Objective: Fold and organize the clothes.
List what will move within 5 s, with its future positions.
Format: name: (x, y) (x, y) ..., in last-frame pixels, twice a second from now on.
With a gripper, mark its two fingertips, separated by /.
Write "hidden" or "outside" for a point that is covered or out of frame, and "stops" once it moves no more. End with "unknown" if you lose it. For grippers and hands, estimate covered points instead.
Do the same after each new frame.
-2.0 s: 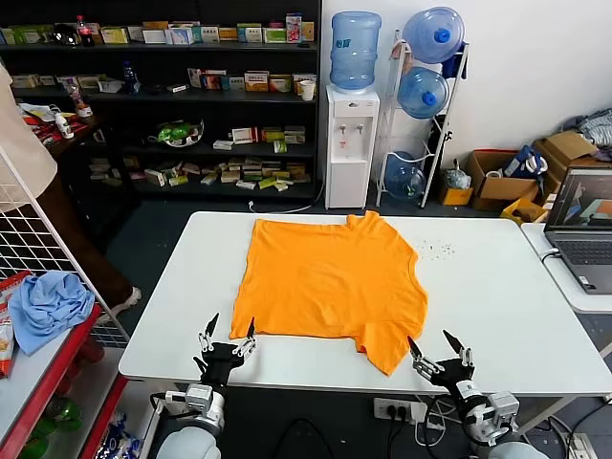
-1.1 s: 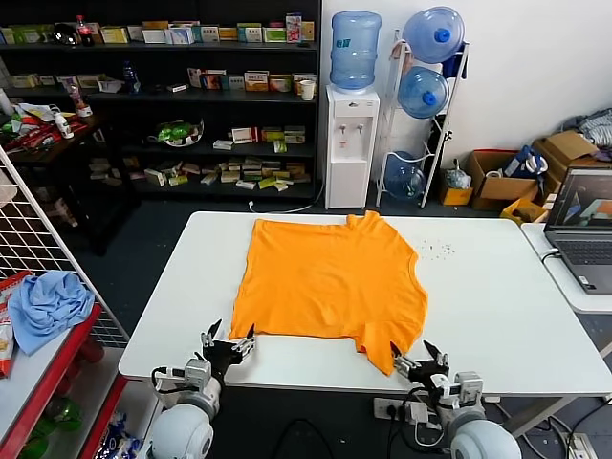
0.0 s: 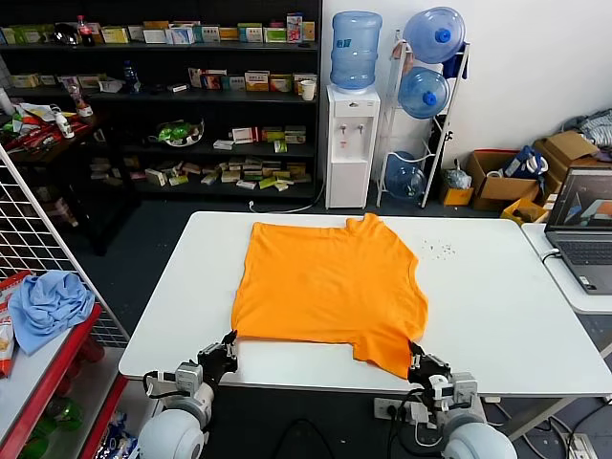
orange T-shirt: (332, 286) (342, 296) (338, 284) (339, 280) (339, 281) (339, 281) (336, 285) (330, 292) stops
robot's left gripper: (233, 330)/(235, 330) (236, 325)/(238, 326) (243, 302)/(245, 302) (253, 289)/(257, 290) (236, 300)/(259, 306) (232, 311)/(257, 316) (239, 321)/(245, 322) (240, 334)/(242, 335) (245, 339)/(248, 340) (245, 341)/(247, 341) (244, 344)/(247, 344)
robot's right gripper: (415, 344)/(412, 344) (435, 345)/(432, 346) (431, 303)/(428, 304) (427, 287)/(417, 288) (448, 296)/(419, 300) (448, 324)/(428, 326) (445, 332)/(442, 333) (452, 346)/(449, 346) (457, 327)/(435, 329) (441, 321)/(427, 322) (440, 331)/(438, 331)

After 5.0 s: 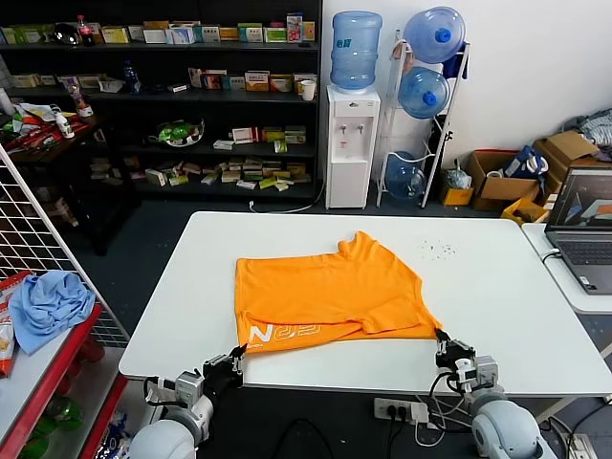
orange T-shirt: (331, 296) (342, 313) (344, 323) (344, 325) (344, 325) (344, 325) (341, 324) (335, 322) (332, 323) (332, 329) (334, 338)
robot's left gripper: (244, 344)/(247, 344) (240, 354)/(242, 355) (233, 355)/(246, 359) (220, 324)/(253, 335) (231, 288)/(262, 295) (234, 271)/(263, 276) (234, 274)/(257, 277) (240, 279)/(247, 280) (238, 273)/(240, 274) (235, 294)/(237, 295) (237, 327)/(241, 329)
robot's right gripper: (440, 331)/(438, 331) (459, 353)/(456, 354) (472, 359)/(455, 362) (483, 315)/(445, 321) (452, 276)/(419, 279) (427, 262)/(398, 263) (396, 267)/(377, 269) (384, 268)/(381, 269) (391, 265)/(388, 265) (419, 296)/(417, 297) (433, 328)/(426, 330)

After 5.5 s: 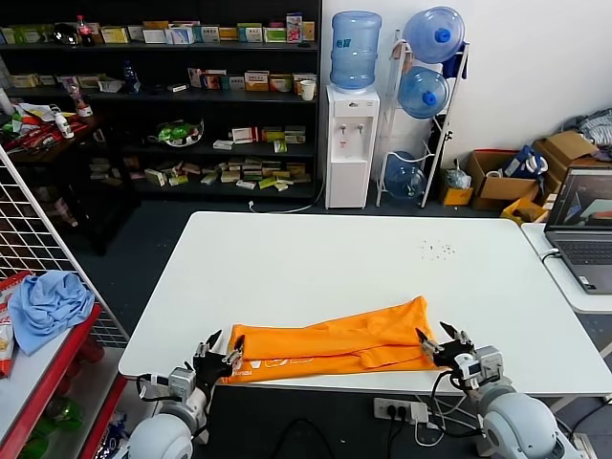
orange T-shirt: (335, 346) (312, 340) (290, 334) (268, 328) (265, 326) (275, 326) (287, 327) stops
robot's left gripper: (220, 332)/(246, 337) (229, 346)/(247, 348) (235, 341)/(237, 341) (179, 303)/(181, 303) (177, 287)/(180, 288) (254, 300)/(256, 301) (300, 303)/(306, 303) (300, 296)/(326, 296) (249, 299)/(281, 304) (224, 307)/(253, 313) (227, 315)/(248, 319)
robot's right gripper: (445, 325)/(418, 331) (450, 323)/(414, 331) (451, 317)/(415, 324) (452, 308)/(416, 313) (453, 310)/(416, 316) (455, 312)/(419, 317) (454, 312)/(417, 317) (453, 312)/(417, 316) (455, 314)/(419, 319) stops

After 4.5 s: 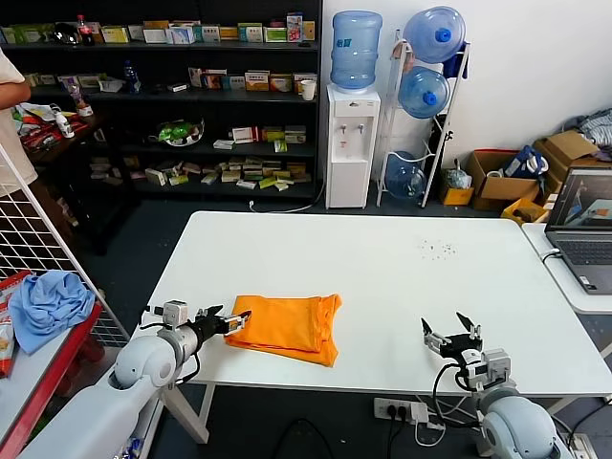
orange T-shirt: (286, 328) (286, 328) (273, 325) (240, 319) (177, 303) (127, 286) (112, 276) (158, 286) (202, 299) (268, 304) (306, 305)
robot's left gripper: (224, 307)/(253, 313) (227, 315)/(248, 319) (240, 319)/(244, 319) (211, 311)/(214, 311) (135, 288)/(138, 289) (79, 253)/(83, 255) (101, 252)/(105, 254) (166, 268)/(169, 269) (229, 289)/(232, 290) (306, 291)/(309, 292) (352, 285)/(367, 287)
robot's right gripper: (460, 315)/(424, 320) (459, 313)/(423, 318) (457, 309)/(421, 314) (451, 306)/(415, 311) (434, 302)/(398, 309) (422, 301)/(388, 308) (423, 305)/(388, 312) (427, 310)/(392, 316) (436, 312)/(401, 319) (453, 313)/(417, 320) (468, 311)/(432, 316)

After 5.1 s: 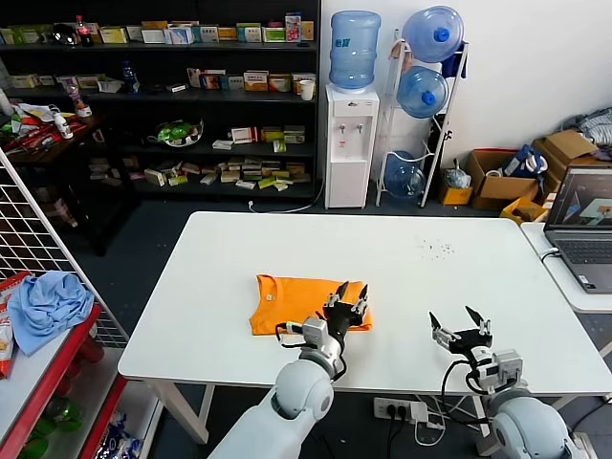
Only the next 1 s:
robot's left gripper: (351, 283)/(370, 286) (266, 287)/(301, 296) (213, 290)/(248, 301)

